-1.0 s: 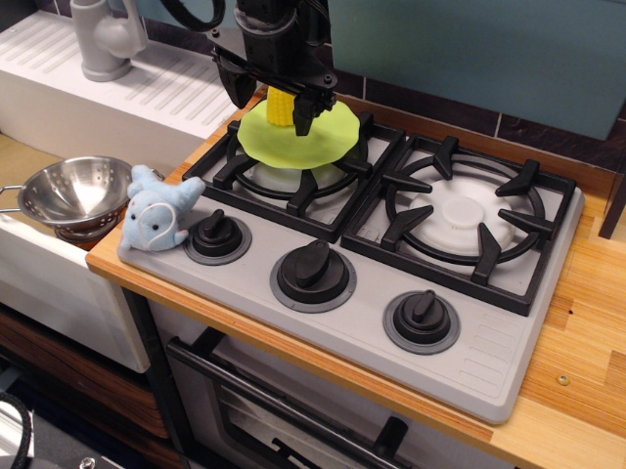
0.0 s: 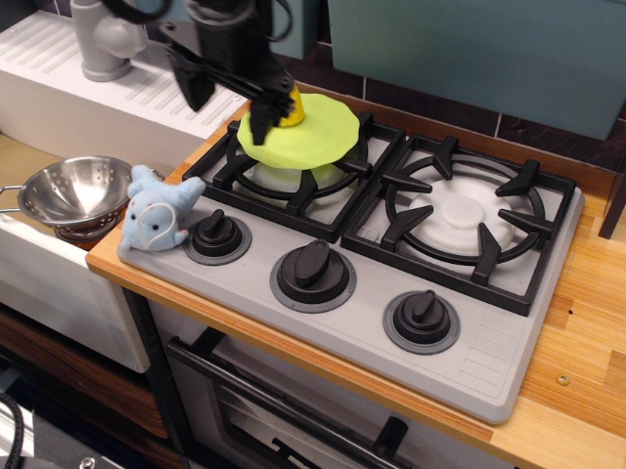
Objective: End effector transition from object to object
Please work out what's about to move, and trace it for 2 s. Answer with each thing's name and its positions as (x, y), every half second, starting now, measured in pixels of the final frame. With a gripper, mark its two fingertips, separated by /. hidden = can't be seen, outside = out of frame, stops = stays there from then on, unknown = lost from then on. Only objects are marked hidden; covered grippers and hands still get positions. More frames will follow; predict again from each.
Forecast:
light blue plush toy: (158, 211) (158, 211) (158, 211) (144, 208) (145, 207)
black gripper: (197, 109)/(258, 144) (159, 135)/(221, 170) (120, 188)/(185, 219) (115, 210)/(179, 236) (119, 210)/(181, 235)

